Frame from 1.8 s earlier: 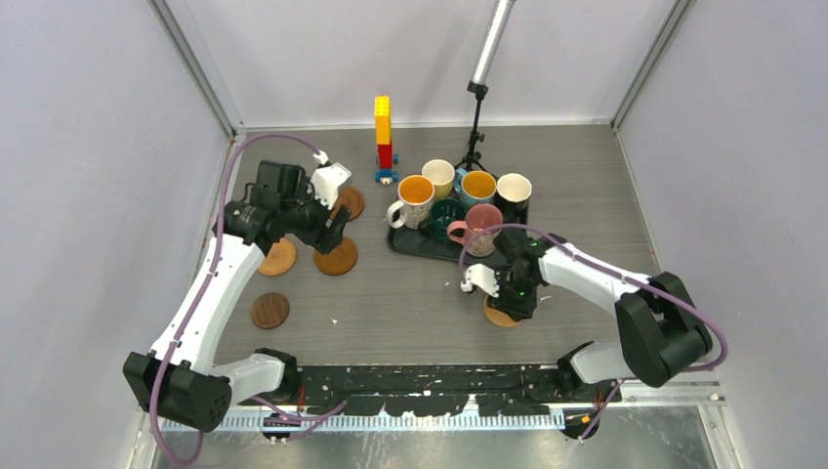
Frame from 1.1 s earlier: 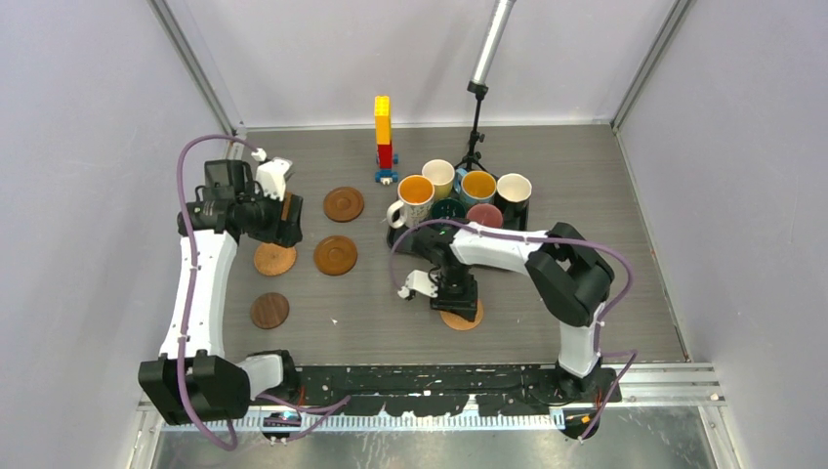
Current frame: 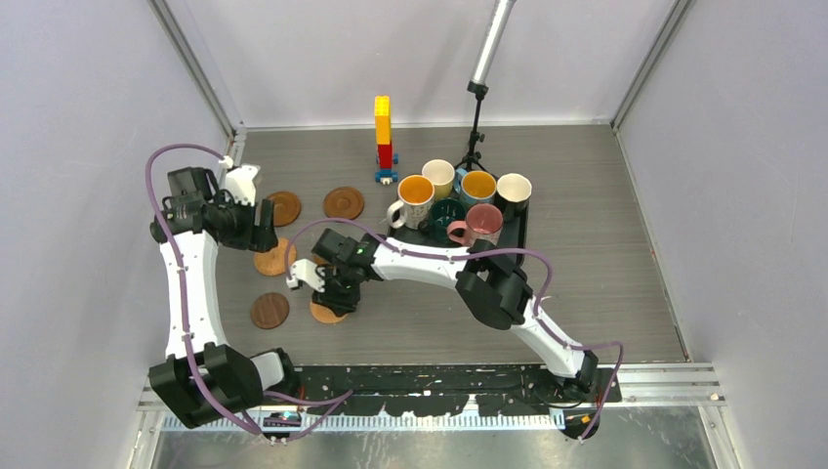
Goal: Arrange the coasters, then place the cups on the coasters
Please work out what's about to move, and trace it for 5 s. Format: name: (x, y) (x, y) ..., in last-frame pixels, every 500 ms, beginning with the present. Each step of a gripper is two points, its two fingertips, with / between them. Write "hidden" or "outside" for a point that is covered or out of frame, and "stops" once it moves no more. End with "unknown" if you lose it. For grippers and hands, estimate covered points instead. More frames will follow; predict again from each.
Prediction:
white mug with orange interior: (413, 202) (413, 202) (413, 202) hidden hidden (413, 202) (415, 202) (418, 202) (416, 203) (378, 174) (305, 159)
robot's left gripper: (250, 236)/(277, 241) (247, 238)/(275, 244) (249, 237)/(277, 243) (240, 220)/(276, 228) (255, 197)/(290, 208) (350, 196)/(374, 217) (388, 203)/(402, 217) (396, 212)/(405, 220) (395, 220)/(399, 224) (391, 201)/(396, 205) (292, 185)/(299, 187)
robot's right gripper: (338, 317)/(338, 307) (335, 323)/(335, 313) (330, 312)/(332, 295) (320, 272)/(330, 243) (360, 230)/(381, 199) (438, 205)/(468, 186) (476, 205)/(509, 194) (479, 211)/(511, 200) (479, 213)/(510, 202) stops

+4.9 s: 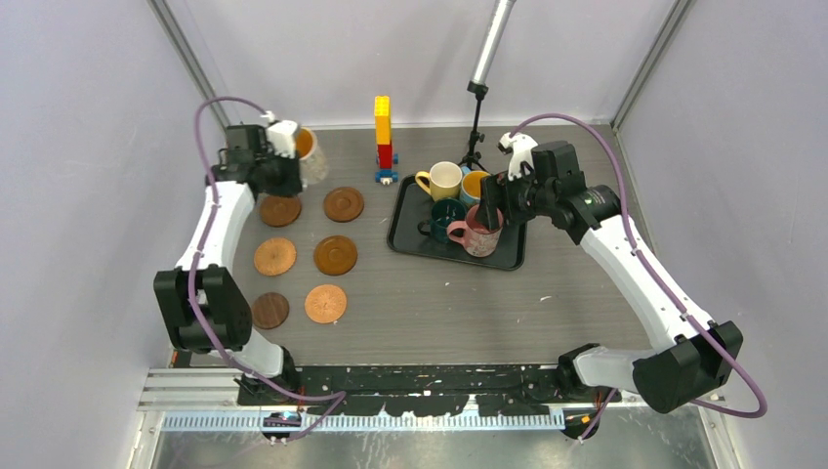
white mug with orange interior: (308, 157) (289, 176) (280, 188) (277, 191) (276, 193) stops
robot's left gripper: (298, 185)/(305, 187) (267, 205)/(273, 206) (267, 213)/(272, 214) (264, 218)/(269, 220) (261, 217)/(267, 219) (259, 218)/(269, 222) (239, 206)/(268, 217) (326, 180)/(349, 204) (432, 212)/(442, 236) (462, 219)/(467, 236) (468, 234)/(472, 245)
robot's right gripper: (477, 217)/(508, 205) (475, 223)/(505, 211) (475, 225)/(505, 213) (475, 225)/(505, 213) (475, 226)/(504, 214) (474, 228)/(503, 216) (473, 229)/(502, 217) (481, 221)/(510, 212) (510, 214)/(541, 212) (524, 211)/(555, 214) (524, 211)/(554, 215)

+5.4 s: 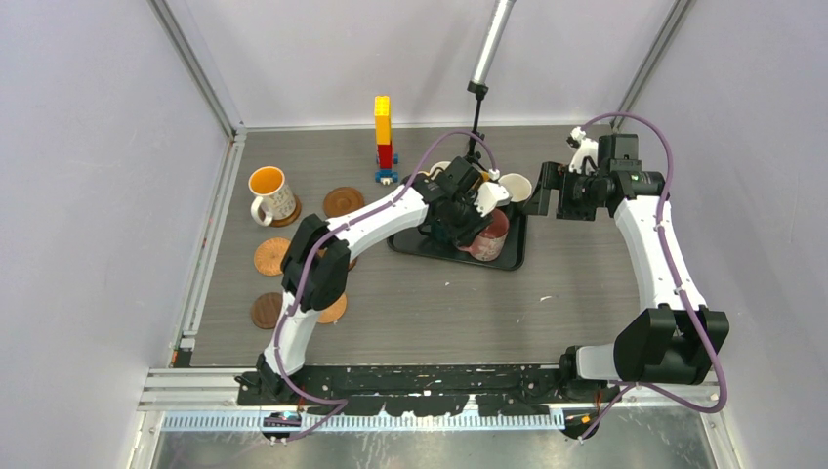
pink mug: (486, 234) (489, 234) (491, 232) (483, 209) (413, 182) (354, 178) (343, 184) (343, 187) stops
robot's left gripper: (465, 234)/(472, 245) (468, 238)/(475, 248) (470, 241)/(474, 247) (476, 220)/(480, 226) (384, 179)/(390, 184) (335, 201)/(341, 204) (329, 197)/(335, 200) (329, 200)/(335, 203) (329, 203)/(336, 206) (322, 203)/(335, 209) (318, 202)/(334, 210)

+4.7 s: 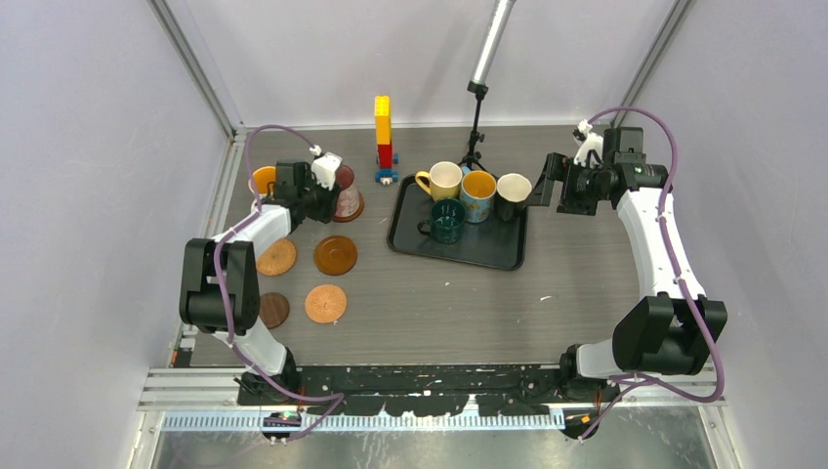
dark green mug: (445, 220) (445, 220) (445, 220) (445, 220) (445, 220) (445, 220) (446, 218) (441, 215) (396, 204) (297, 225) (270, 236)
robot's left gripper: (321, 203)/(335, 209) (318, 202)/(334, 210) (316, 200)/(334, 209) (311, 194)/(336, 208) (380, 182)/(392, 204) (414, 215)/(426, 234) (422, 222)/(429, 233) (423, 230)/(426, 234) (381, 217)/(384, 221) (287, 247)/(291, 250) (256, 260)/(260, 262)
robot's right gripper: (527, 202)/(557, 209) (527, 202)/(556, 209) (526, 203)/(555, 210) (526, 203)/(555, 210) (525, 203)/(554, 210) (524, 213)/(552, 220) (525, 213)/(553, 219) (525, 213)/(553, 219) (525, 215)/(554, 221) (522, 222)/(550, 228) (521, 224)/(549, 229)

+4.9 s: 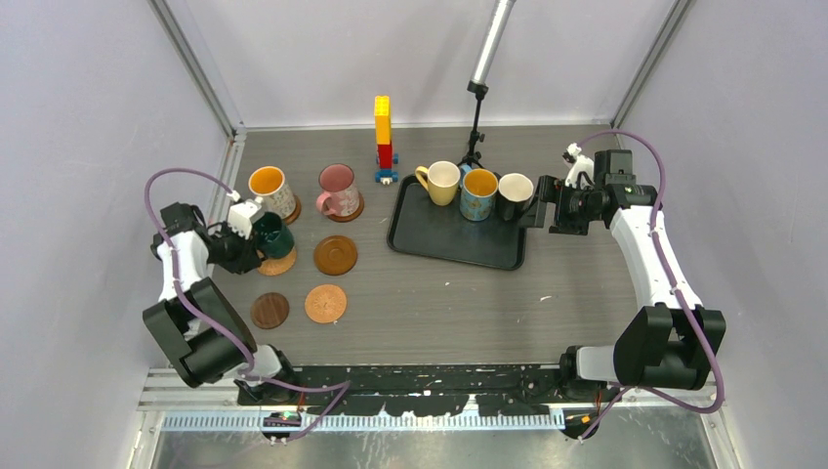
pale yellow mug: (440, 183) (440, 183) (440, 183) (440, 183) (440, 183) (440, 183) (440, 183) (441, 184) (442, 184) (441, 186) (419, 178)
robot's left gripper: (256, 259)/(260, 262) (253, 259)/(257, 262) (255, 263)/(259, 266) (244, 263)/(262, 278) (229, 232)/(249, 258) (333, 188)/(342, 219) (417, 172)/(425, 199) (423, 157)/(427, 185) (427, 177)/(428, 192) (430, 183)/(431, 191) (424, 191)/(425, 195)

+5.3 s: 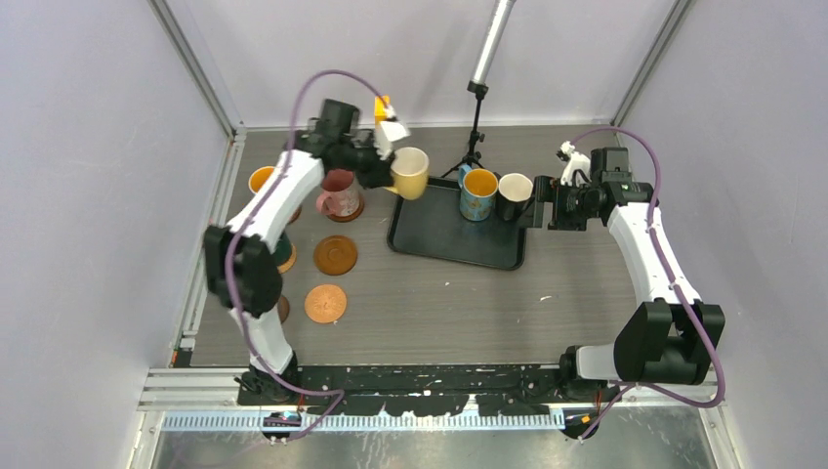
pale yellow mug: (408, 174) (312, 217) (255, 264) (250, 290) (265, 297) stops
robot's left gripper: (391, 178)/(393, 182) (290, 235)/(293, 239) (235, 277)/(239, 281) (235, 304)/(239, 307) (252, 310)/(256, 314) (244, 311)/(248, 314) (248, 313)/(252, 316) (248, 313)/(252, 316) (238, 306)/(260, 325) (211, 284)/(239, 311) (274, 239)/(295, 268)
robot's right gripper: (519, 224)/(547, 226) (514, 223)/(542, 225) (510, 225)/(538, 226) (507, 235)/(535, 233) (511, 245)/(540, 241) (512, 248)/(541, 243) (511, 247)/(541, 242) (509, 247)/(538, 241) (508, 246)/(537, 241) (506, 246)/(535, 240) (503, 234)/(532, 229)

